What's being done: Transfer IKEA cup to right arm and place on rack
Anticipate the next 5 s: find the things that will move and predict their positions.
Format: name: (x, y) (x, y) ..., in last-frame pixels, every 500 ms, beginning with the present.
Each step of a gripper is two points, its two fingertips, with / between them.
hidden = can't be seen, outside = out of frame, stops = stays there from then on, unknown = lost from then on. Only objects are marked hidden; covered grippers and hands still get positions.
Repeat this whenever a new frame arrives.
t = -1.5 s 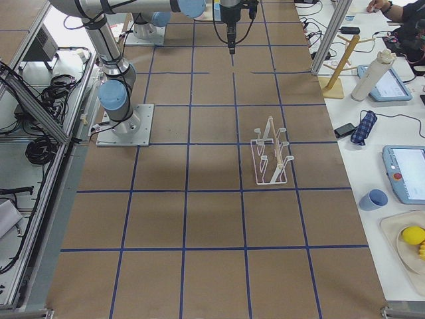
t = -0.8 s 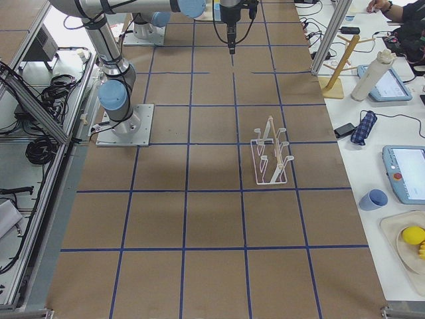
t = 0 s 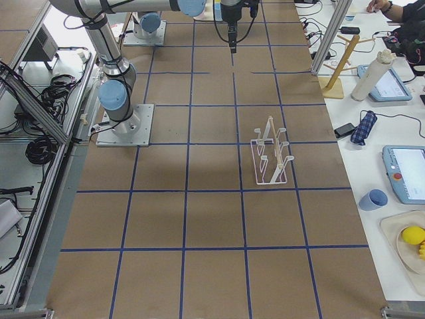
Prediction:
robot's left gripper: outside outside (213, 8)/(213, 8) (215, 16)/(215, 15) (216, 9)/(216, 9) (214, 9)/(214, 9) stops
robot's right gripper: (234, 40)/(234, 53) (234, 39)/(232, 54) (230, 35)/(224, 54) (221, 15)/(212, 35) (227, 0)/(214, 20) outside/(216, 14) (229, 3)/(211, 17) (225, 3)/(208, 16) (223, 0)/(207, 14) outside/(207, 14) outside/(208, 11)

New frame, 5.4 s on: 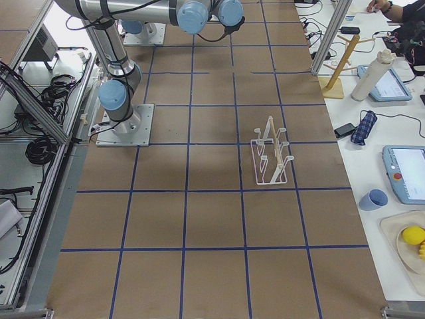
light blue cup: hidden hidden hidden hidden hidden hidden hidden hidden (233, 84) (244, 99) (251, 112)
robot's left gripper: (212, 10)/(212, 9) (212, 10)/(212, 9) (212, 10)/(212, 9) (211, 14)/(212, 5) (211, 14)/(213, 3) (218, 11)/outside (224, 15)/outside (225, 22)/(230, 8) (224, 25)/(231, 18) (223, 19)/(227, 20) (220, 7)/(224, 12)
robot's right gripper: outside/(209, 11) outside/(210, 10) outside/(210, 9) outside/(211, 8) outside/(213, 9) (231, 4)/(219, 14) (233, 22)/(223, 34) (234, 51)/(227, 63) (240, 74)/(237, 85) (251, 91)/(251, 102) (257, 108)/(258, 119)

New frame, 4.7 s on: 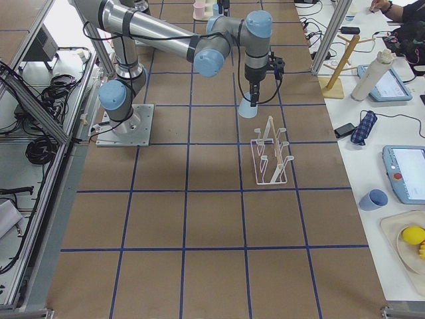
light blue cup: (248, 106) (253, 116) (255, 124) (255, 128) (256, 132) (256, 135) stops
robot's left gripper: (221, 14)/(225, 18) outside/(225, 5) outside outside outside stops
robot's right gripper: (254, 99)/(255, 110) (259, 110)/(260, 122) (260, 112)/(261, 124) (260, 118)/(261, 129) (262, 121)/(263, 133) (261, 114)/(263, 130) (246, 92)/(248, 108) (230, 71)/(232, 87) (225, 48)/(228, 62) (222, 35)/(225, 47) (224, 33)/(227, 45)

